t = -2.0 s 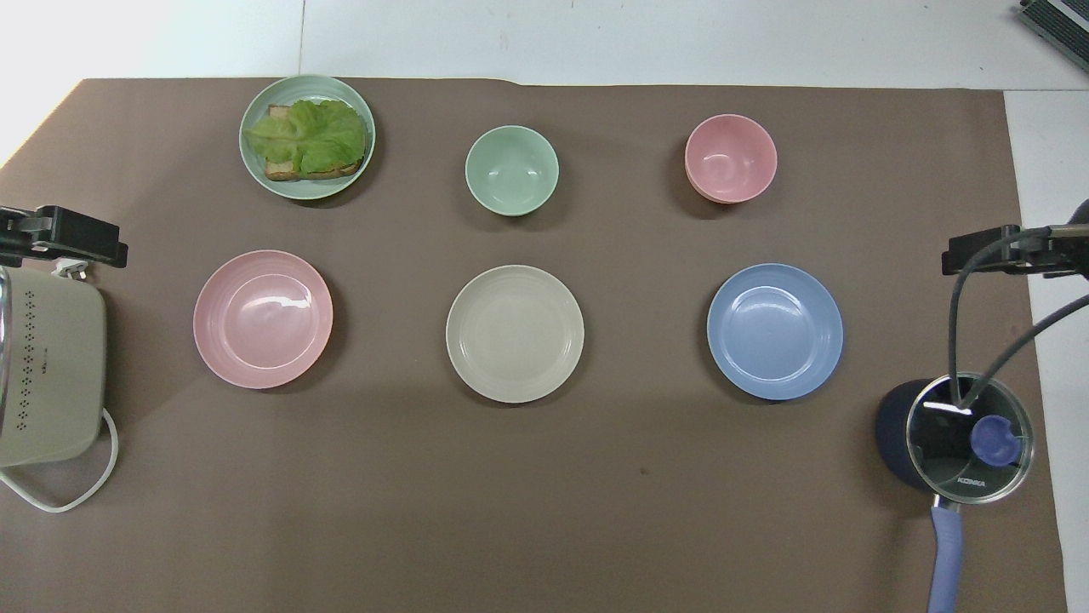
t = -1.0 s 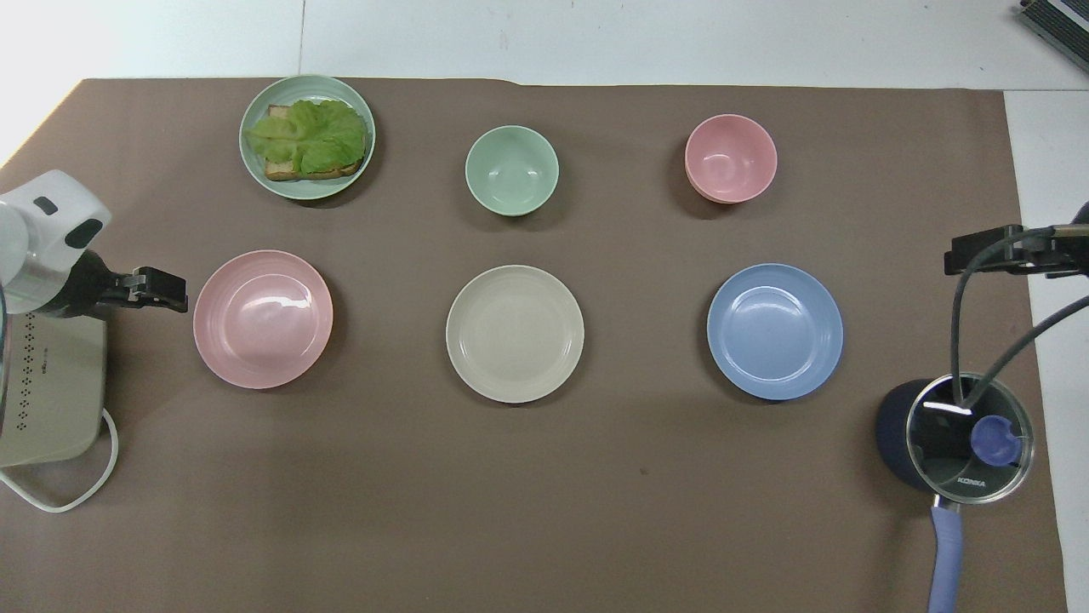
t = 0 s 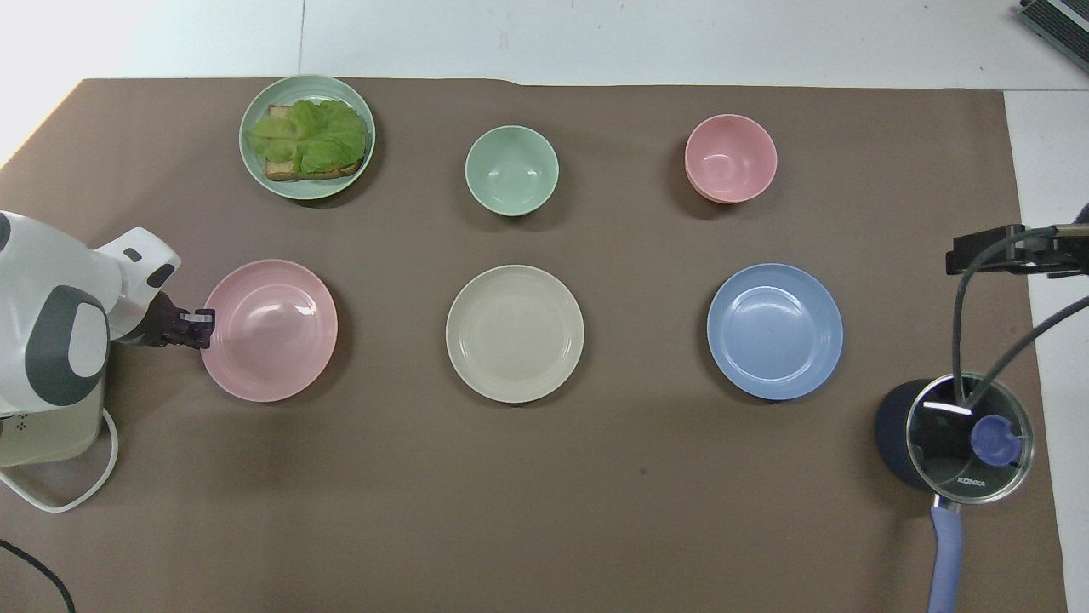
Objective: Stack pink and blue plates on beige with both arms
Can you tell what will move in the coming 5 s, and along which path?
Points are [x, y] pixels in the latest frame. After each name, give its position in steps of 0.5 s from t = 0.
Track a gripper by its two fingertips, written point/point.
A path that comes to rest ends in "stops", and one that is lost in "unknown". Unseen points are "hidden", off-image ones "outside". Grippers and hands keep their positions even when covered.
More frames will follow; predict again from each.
pink plate: [269, 330] [274, 340] [410, 336] [514, 339] stops
robot's left gripper: [204, 339]/[199, 340] [191, 342]/[188, 343] [334, 347]/[331, 348] [446, 353]/[443, 353] [463, 342]/[428, 351] [351, 291]/[283, 304] [193, 270]/[114, 275] [125, 253]/[30, 250] [116, 258]/[17, 254] stops
robot's right gripper: [1054, 267]/[956, 263] [1055, 267]/[958, 263] [1056, 267]/[958, 263] [1057, 267]/[959, 263] [1057, 267]/[960, 263] [1057, 267]/[960, 263] [1053, 254]/[956, 250] [968, 233]/[888, 230] [888, 259]/[824, 257] [857, 291]/[802, 290] [835, 294]/[819, 294]

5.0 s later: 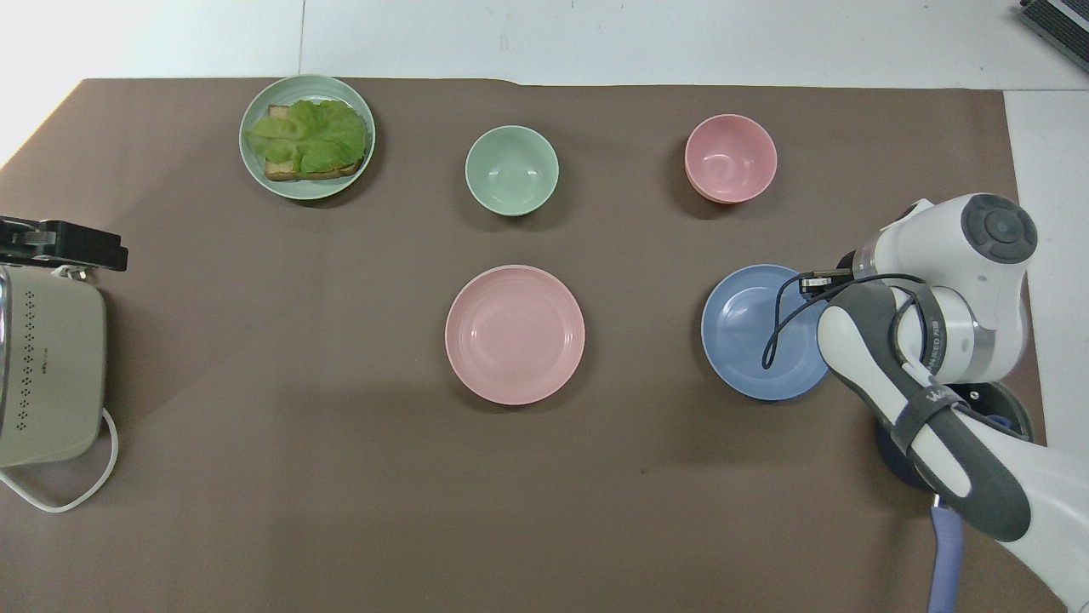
blue plate: [769, 332] [752, 298] [722, 296] [642, 313] [564, 311] [524, 308] [506, 321] stops
robot's right gripper: [835, 294]/[818, 294] [827, 293]/[823, 293] [802, 295]/[800, 295] [731, 301]/[728, 301] [645, 310]/[642, 310] [609, 309]/[607, 309] [586, 324]/[583, 323] [604, 322]/[569, 317] [666, 272]/[604, 261] [819, 249]/[748, 232] [984, 251]/[896, 238]

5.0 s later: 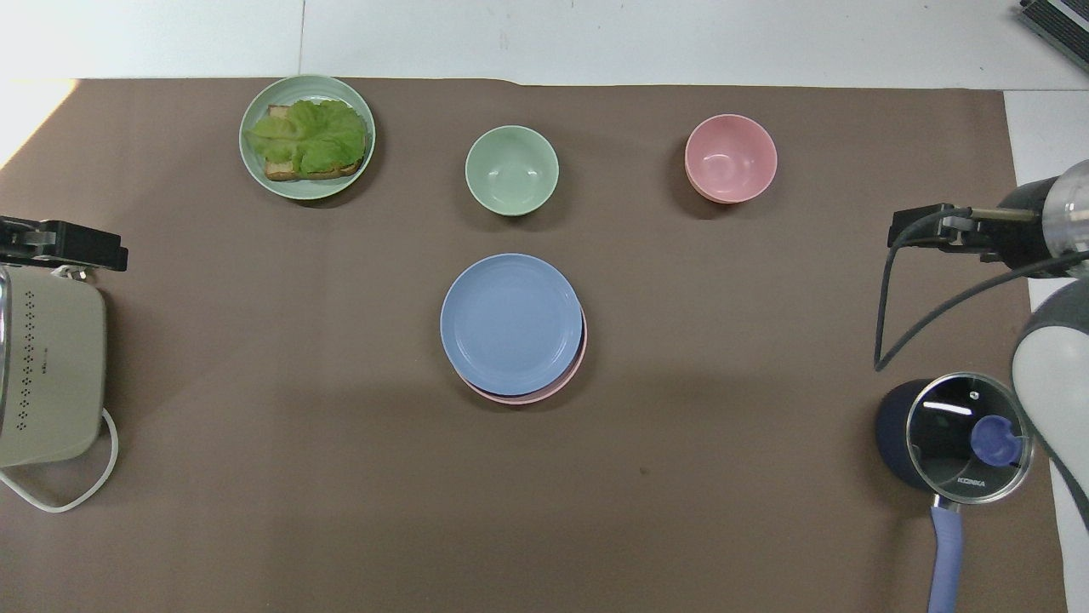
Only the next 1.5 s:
robot's right gripper: [982, 251]/[894, 238] [1024, 252]/[926, 244] [1015, 266]/[918, 263] [1010, 270]/[913, 266]

